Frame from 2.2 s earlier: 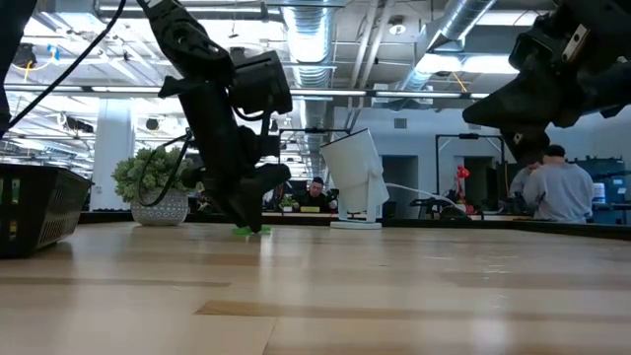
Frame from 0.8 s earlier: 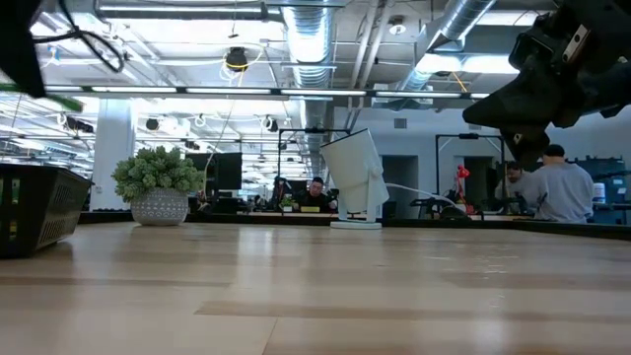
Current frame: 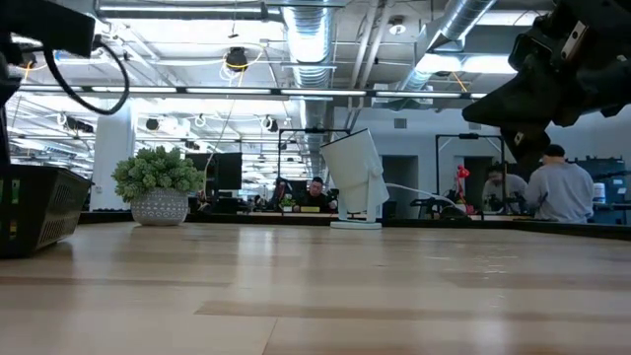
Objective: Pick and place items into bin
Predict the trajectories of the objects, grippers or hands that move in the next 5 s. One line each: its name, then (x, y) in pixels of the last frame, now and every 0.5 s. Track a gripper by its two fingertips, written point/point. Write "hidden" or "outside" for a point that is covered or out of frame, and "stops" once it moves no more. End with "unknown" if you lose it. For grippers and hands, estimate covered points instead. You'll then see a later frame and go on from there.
robot's left gripper: (0, 165)/outside outside (134, 8)/outside outside outside (146, 24)/(134, 13) (160, 48)/(152, 39) (161, 78)/(154, 69) stops
robot's right gripper: (463, 116)/(463, 116) outside (512, 66)/(512, 66) (513, 63)/(513, 63) (506, 65)/(506, 65) (495, 102)/(495, 102) (490, 99)/(490, 99) stops

